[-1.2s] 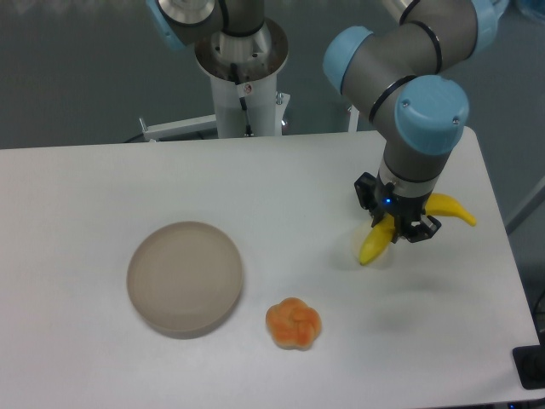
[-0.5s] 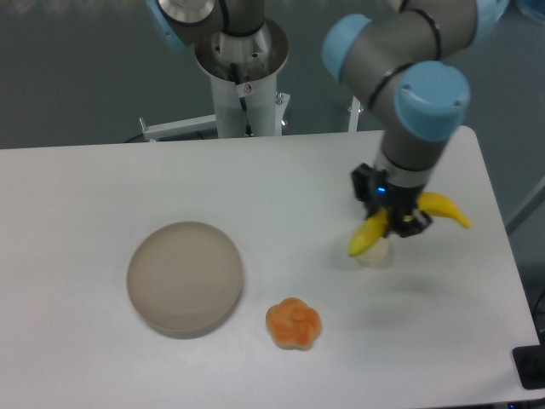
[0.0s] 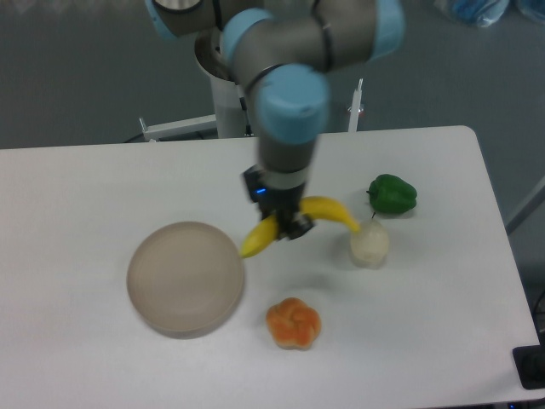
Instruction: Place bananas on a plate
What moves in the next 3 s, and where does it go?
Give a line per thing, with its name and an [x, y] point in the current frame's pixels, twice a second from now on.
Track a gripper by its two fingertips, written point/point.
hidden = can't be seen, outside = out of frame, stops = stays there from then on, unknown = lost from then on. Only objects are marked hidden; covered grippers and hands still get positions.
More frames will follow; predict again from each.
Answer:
yellow banana: [297, 218] [232, 245] [195, 260] [187, 263] [186, 265] stops
gripper: [274, 228]/[267, 221] [207, 246]/[201, 239] [177, 276]/[171, 269] [174, 275]/[163, 263] [182, 285]/[154, 252] [229, 296]/[194, 265] [294, 298]/[257, 266]

